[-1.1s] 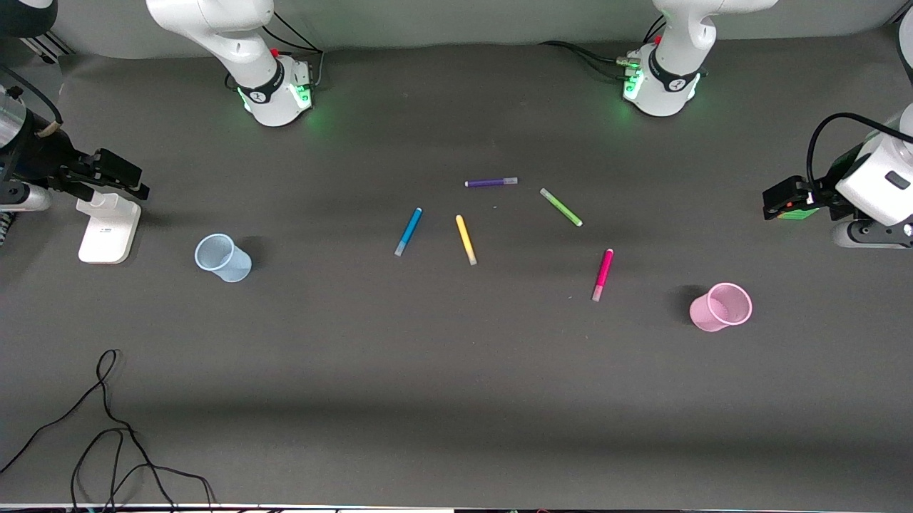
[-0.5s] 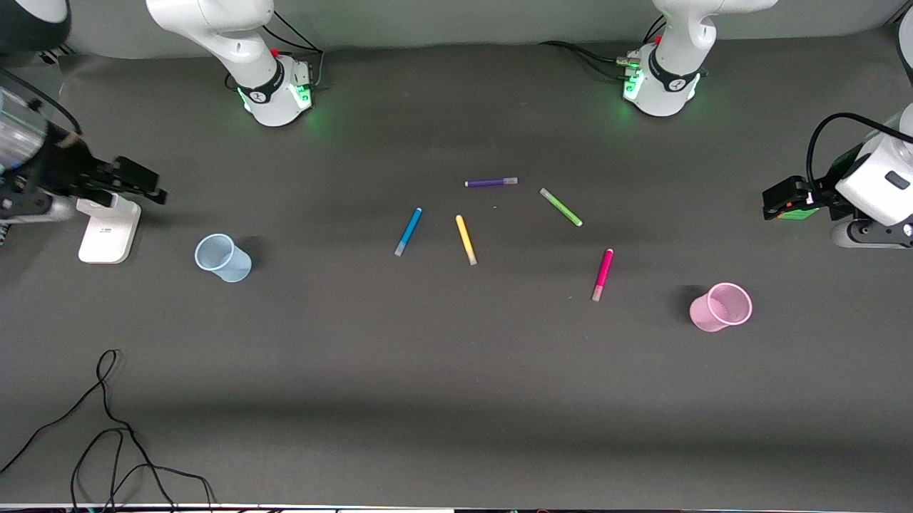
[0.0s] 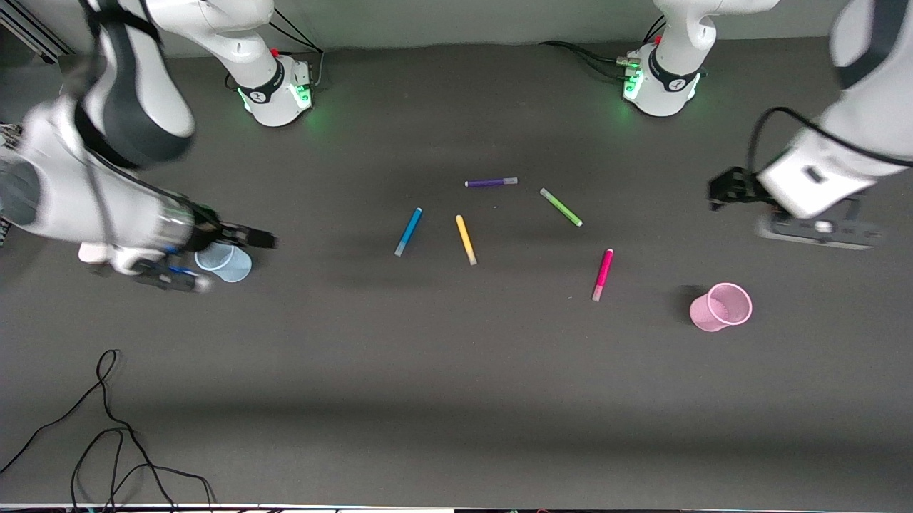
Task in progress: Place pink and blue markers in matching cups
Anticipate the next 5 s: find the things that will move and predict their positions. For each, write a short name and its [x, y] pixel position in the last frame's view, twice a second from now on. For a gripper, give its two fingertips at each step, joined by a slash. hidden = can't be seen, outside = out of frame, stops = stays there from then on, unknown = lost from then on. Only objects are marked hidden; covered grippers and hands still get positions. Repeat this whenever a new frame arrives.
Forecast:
blue marker: [408, 232] [408, 232] [408, 232] [408, 232] [412, 234] [346, 261] [268, 294] [244, 281] [220, 269] [195, 256] [220, 260]
pink marker: [602, 275] [602, 275] [602, 275] [602, 275] [602, 275] [603, 276] [603, 276] [655, 276] [707, 276] [759, 276] [736, 279]
robot's left gripper: [715, 206]/[774, 213] [652, 197]/[705, 213] [622, 229]/[668, 245] [605, 247]/[643, 261] [595, 249]/[630, 262] [598, 253]/[618, 261] [605, 258]/[611, 260] [635, 253]/[642, 255] [738, 239]/[747, 240] [753, 251]/[762, 252] [732, 257]/[740, 258]
robot's right gripper: [235, 237]/[274, 243] [332, 251]/[364, 263] [376, 248]/[406, 263] [387, 243]/[413, 256] [400, 247]/[405, 250] [377, 270]/[383, 274] [242, 305]/[247, 309] [129, 302]/[135, 306] [152, 263]/[158, 266] [173, 259]/[179, 262] [165, 255]/[188, 266]

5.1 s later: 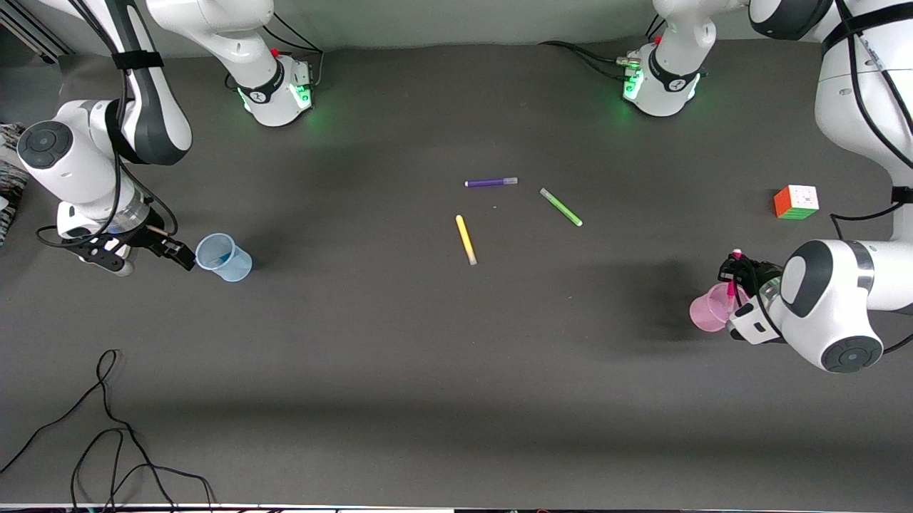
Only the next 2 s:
pink marker: [733, 279] [728, 281] [719, 302] stops
robot's left gripper: [731, 258]/[739, 258] [727, 256]/[739, 257] [727, 263]/[772, 264] [759, 264]/[810, 263] [796, 235]/[855, 233]
robot's right gripper: [162, 254]/[189, 267] [125, 255]/[163, 269] [77, 225]/[122, 235] [62, 203]/[109, 212] [78, 200]/[130, 203]

